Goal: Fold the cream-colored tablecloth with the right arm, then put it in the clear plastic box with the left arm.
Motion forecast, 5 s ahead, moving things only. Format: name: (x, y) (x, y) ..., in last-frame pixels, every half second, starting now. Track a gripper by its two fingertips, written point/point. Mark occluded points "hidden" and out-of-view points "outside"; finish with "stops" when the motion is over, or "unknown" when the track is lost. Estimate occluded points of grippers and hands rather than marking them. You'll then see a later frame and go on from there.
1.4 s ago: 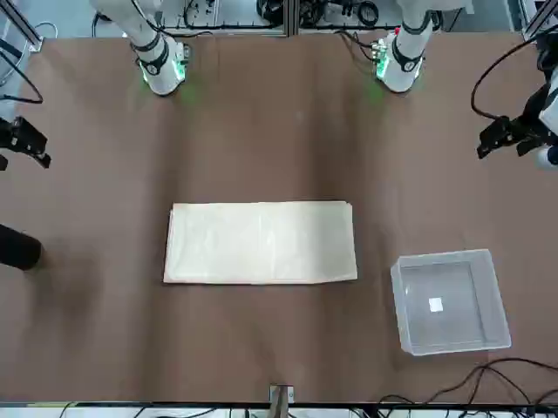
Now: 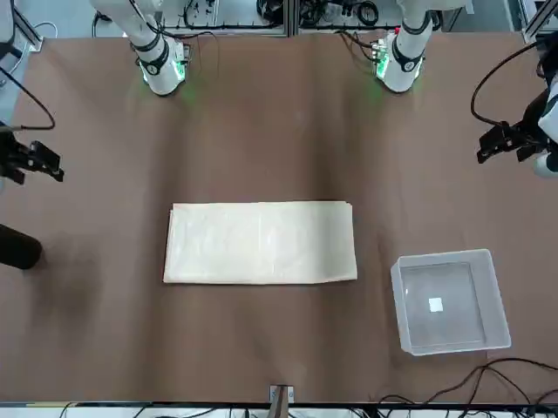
left gripper: (61, 182)/(64, 173) (88, 203)/(89, 195) (114, 225)/(115, 217) (138, 242)/(138, 235) (150, 243)/(151, 236) (164, 248)/(166, 242) (175, 252)/(177, 246) (179, 252)/(182, 247) (183, 250)/(187, 245) stops

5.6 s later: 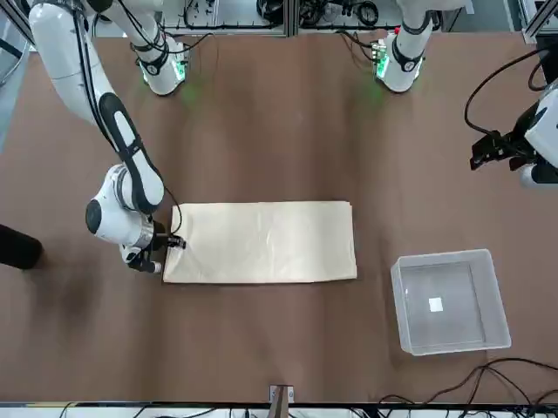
cream-colored tablecloth: (262, 243) (262, 243) (261, 244) (260, 243) (259, 242) (254, 239) (257, 235) (262, 232) (267, 229) (271, 226) (276, 226)
left gripper: (184, 247)/(186, 244) (183, 247)/(185, 244) (180, 251)/(181, 247) (177, 247)/(179, 243) (175, 244)/(177, 239) (175, 237)/(177, 233) (186, 227)/(188, 222) (197, 216)/(199, 212) (209, 206)/(211, 202) (219, 195)/(221, 191) (228, 189)/(231, 185)

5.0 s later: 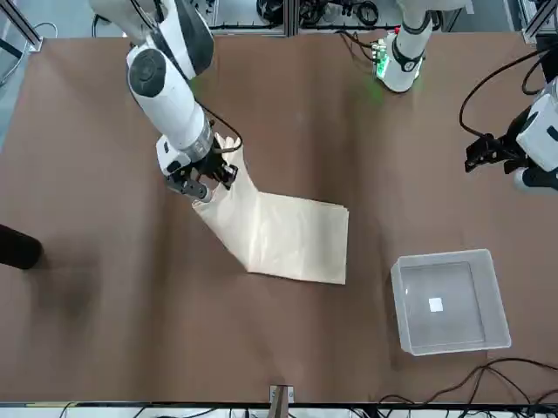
cream-colored tablecloth: (276, 226) (280, 227) (284, 229) (288, 231) (292, 232) (295, 233) stops
left gripper: (228, 189)/(231, 185) (239, 190)/(242, 186) (250, 194)/(253, 190) (258, 194)/(262, 191) (267, 194)/(271, 190) (275, 196)/(278, 192) (277, 202)/(281, 199) (280, 210)/(283, 206) (280, 214)/(283, 212) (282, 212)/(286, 209) (282, 219)/(286, 216)

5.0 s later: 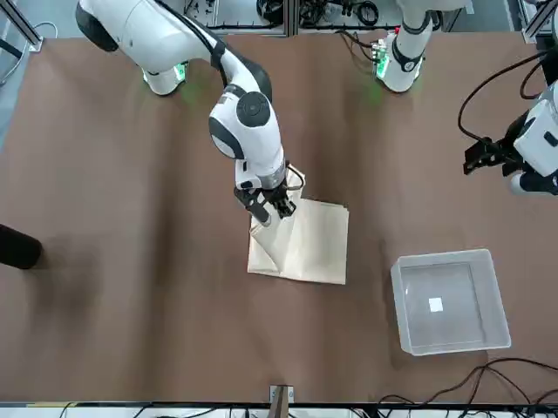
left gripper: (282, 219)/(286, 216) (282, 221)/(286, 219) (289, 214)/(292, 212) (293, 207)/(296, 205) (296, 213)/(299, 210) (296, 218)/(300, 216) (296, 221)/(301, 218) (294, 226)/(307, 214) (293, 230)/(305, 218) (279, 242)/(288, 233) (262, 246)/(270, 238)
right gripper: (465, 175)/(463, 165) (467, 179)/(466, 171) (469, 180)/(466, 172) (469, 180)/(466, 172) (469, 180)/(466, 172) (469, 181)/(466, 172) (468, 182)/(466, 172) (468, 182)/(465, 174) (456, 187)/(454, 178) (404, 202)/(403, 190) (372, 224)/(371, 213)

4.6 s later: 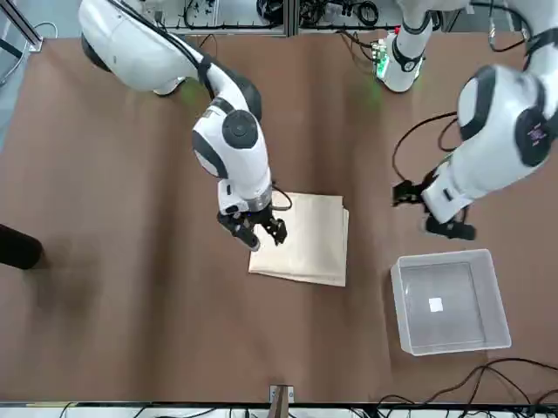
cream-colored tablecloth: (299, 238) (299, 238) (299, 238) (299, 238) (299, 238) (299, 238) (300, 238) (309, 237) (324, 230) (319, 223) (310, 216)
left gripper: (276, 245)/(285, 236) (258, 247)/(266, 238) (239, 249)/(247, 242) (217, 254)/(224, 248) (193, 259)/(199, 253) (172, 265)/(177, 256) (174, 263)/(179, 255) (174, 262)/(178, 253) (168, 263)/(173, 253) (152, 253)/(156, 243) (133, 241)/(137, 231)
right gripper: (394, 206)/(393, 192) (366, 228)/(365, 218) (342, 248)/(340, 240) (335, 253)/(333, 245) (332, 253)/(329, 246) (327, 251)/(325, 245) (330, 252)/(329, 248) (338, 251)/(337, 247) (350, 243)/(348, 239) (343, 231)/(341, 227) (332, 219)/(330, 215)

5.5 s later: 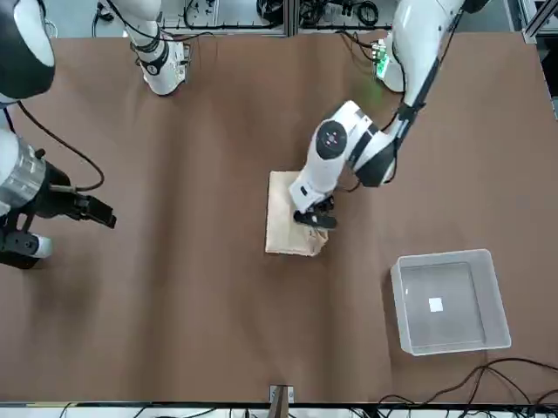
cream-colored tablecloth: (300, 211) (290, 207) (283, 210) (272, 210) (268, 212) stops
left gripper: (112, 228)/(117, 219) (93, 218)/(97, 208) (80, 206)/(84, 197) (73, 194)/(77, 184) (71, 186)/(74, 177) (55, 176)/(59, 167) (39, 166)/(44, 157) (35, 164)/(40, 154) (33, 164)/(38, 154) (32, 160)/(37, 151) (34, 159)/(38, 149)
right gripper: (312, 207)/(310, 204) (296, 203)/(295, 200) (285, 211)/(284, 208) (270, 211)/(267, 207) (257, 214)/(253, 208) (263, 225)/(259, 216) (269, 235)/(266, 225) (287, 233)/(286, 224) (290, 237)/(292, 228) (288, 236)/(288, 227) (284, 229)/(283, 222)

